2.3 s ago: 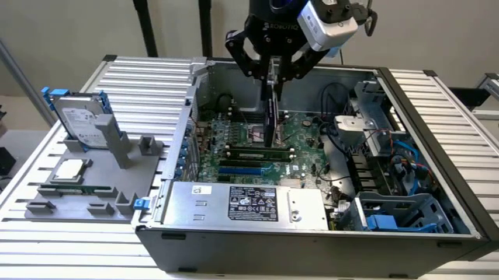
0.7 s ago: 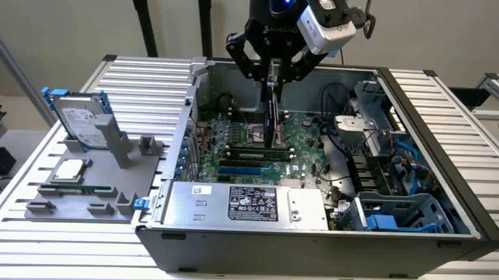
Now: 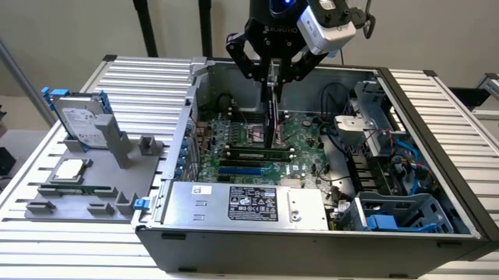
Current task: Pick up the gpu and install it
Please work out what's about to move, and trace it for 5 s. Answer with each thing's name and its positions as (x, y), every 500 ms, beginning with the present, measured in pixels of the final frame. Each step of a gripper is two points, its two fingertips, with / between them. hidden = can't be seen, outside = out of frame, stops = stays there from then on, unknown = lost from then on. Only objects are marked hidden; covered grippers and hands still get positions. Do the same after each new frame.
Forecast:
gripper: (271, 99)/(271, 99) (270, 100)/(270, 100) (270, 100)/(270, 100) (270, 101)/(270, 101) (269, 102)/(269, 102) (269, 103)/(269, 103) (268, 104)/(268, 104) (268, 105)/(268, 105) (267, 107)/(267, 107) stops

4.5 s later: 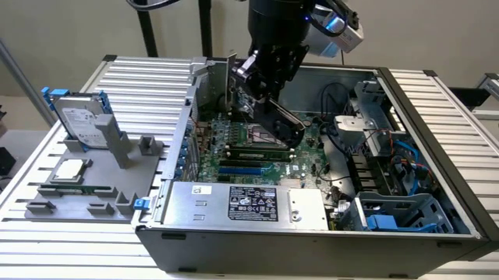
graphics card with black cooler: (264, 112) (264, 113) (262, 114) (261, 115) (261, 117) (260, 119) (260, 121) (259, 123) (258, 125) (257, 128) (253, 133)
gripper: (267, 108)/(267, 108) (266, 110)/(266, 110) (266, 112)/(266, 112) (265, 113)/(265, 113) (265, 115)/(265, 115) (264, 117)/(264, 117) (264, 119)/(264, 119) (264, 121)/(264, 121) (263, 124)/(263, 124) (262, 128)/(262, 128) (260, 133)/(260, 133)

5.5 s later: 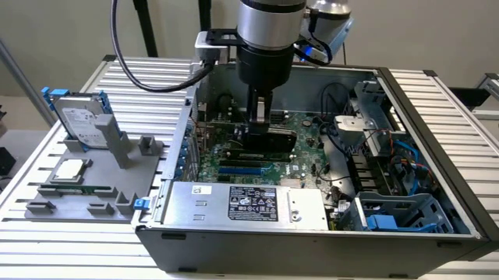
graphics card with black cooler: (249, 137) (247, 140) (245, 144) (242, 147) (241, 149) (239, 151) (237, 154) (236, 155) stops
gripper: (255, 136)/(255, 136) (252, 140)/(252, 140) (249, 143)/(249, 143) (248, 145)/(248, 145) (244, 149)/(244, 149) (242, 152)/(242, 152) (242, 153)/(242, 153) stops

